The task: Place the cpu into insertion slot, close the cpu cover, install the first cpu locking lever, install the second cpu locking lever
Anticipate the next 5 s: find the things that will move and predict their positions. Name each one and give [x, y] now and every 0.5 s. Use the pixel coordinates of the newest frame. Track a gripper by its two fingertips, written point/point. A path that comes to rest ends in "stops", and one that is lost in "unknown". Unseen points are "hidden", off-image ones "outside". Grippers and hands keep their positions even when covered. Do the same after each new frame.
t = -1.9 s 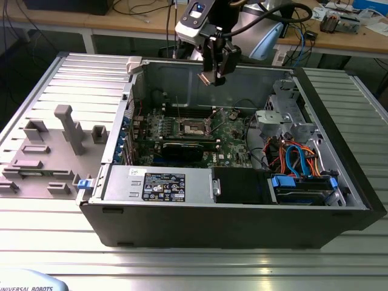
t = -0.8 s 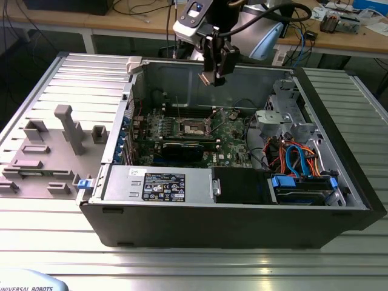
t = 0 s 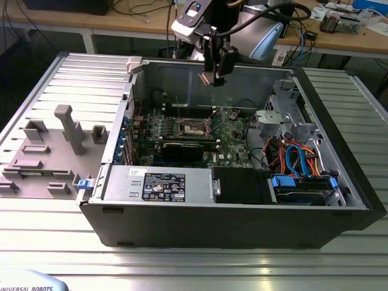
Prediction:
square silver CPU chip: [211, 78] [212, 78] [212, 78] [212, 78] [212, 79] [212, 80] [211, 82] [207, 83] [207, 86] stops
gripper: [217, 85]/[209, 74] [217, 85]/[210, 74] [217, 85]/[210, 74] [217, 85]/[210, 74] [217, 86]/[210, 74] [216, 87]/[210, 75] [215, 89]/[211, 78] [209, 91]/[206, 79] [208, 93]/[206, 81] [206, 95]/[205, 83] [206, 95]/[204, 83]

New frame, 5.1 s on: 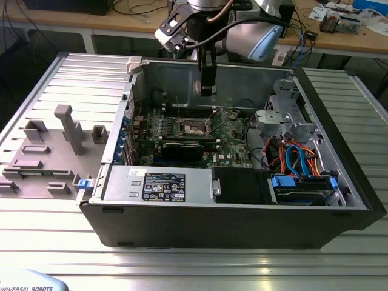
square silver CPU chip: [206, 89] [204, 89] [203, 90] [201, 91] [200, 92] [200, 96] [199, 100] [199, 103] stops
gripper: [206, 95]/[204, 83] [206, 95]/[204, 84] [205, 96]/[204, 84] [202, 97]/[201, 85] [200, 100]/[199, 88] [199, 104]/[198, 92] [199, 107]/[198, 95] [199, 110]/[198, 98] stops

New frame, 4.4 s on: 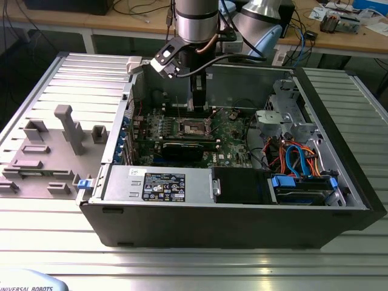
square silver CPU chip: [198, 105] [198, 105] [198, 105] [198, 105] [198, 105] [198, 105] [198, 106] [198, 107] [197, 111] [196, 114] [196, 115]
gripper: [199, 112]/[198, 101] [199, 113]/[198, 101] [199, 113]/[198, 101] [199, 113]/[198, 101] [199, 113]/[198, 101] [199, 113]/[198, 101] [199, 113]/[198, 101] [198, 115]/[197, 103] [198, 119]/[197, 107] [198, 122]/[197, 110] [197, 123]/[197, 111]

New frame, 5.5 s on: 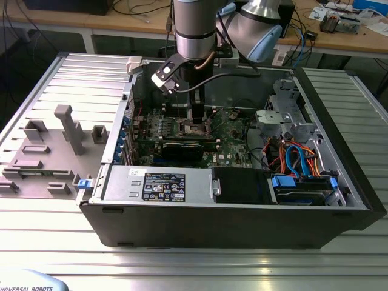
square silver CPU chip: [196, 116] [196, 118] [195, 121] [195, 123] [195, 125] stops
gripper: [197, 123]/[197, 111] [197, 123]/[197, 112] [197, 126]/[196, 114] [197, 128]/[196, 117] [196, 131]/[196, 119] [195, 132]/[195, 121] [195, 133]/[195, 121] stops

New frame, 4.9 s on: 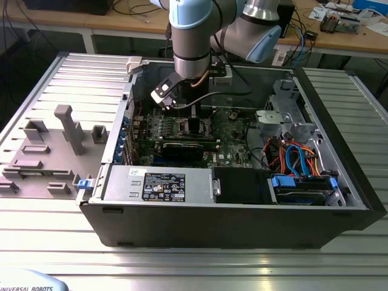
gripper: [194, 135]/[194, 124] [194, 135]/[194, 124] [194, 135]/[194, 124] [194, 135]/[194, 124] [194, 135]/[194, 124] [194, 135]/[194, 123] [194, 134]/[194, 121] [194, 130]/[194, 118] [194, 125]/[194, 122] stops

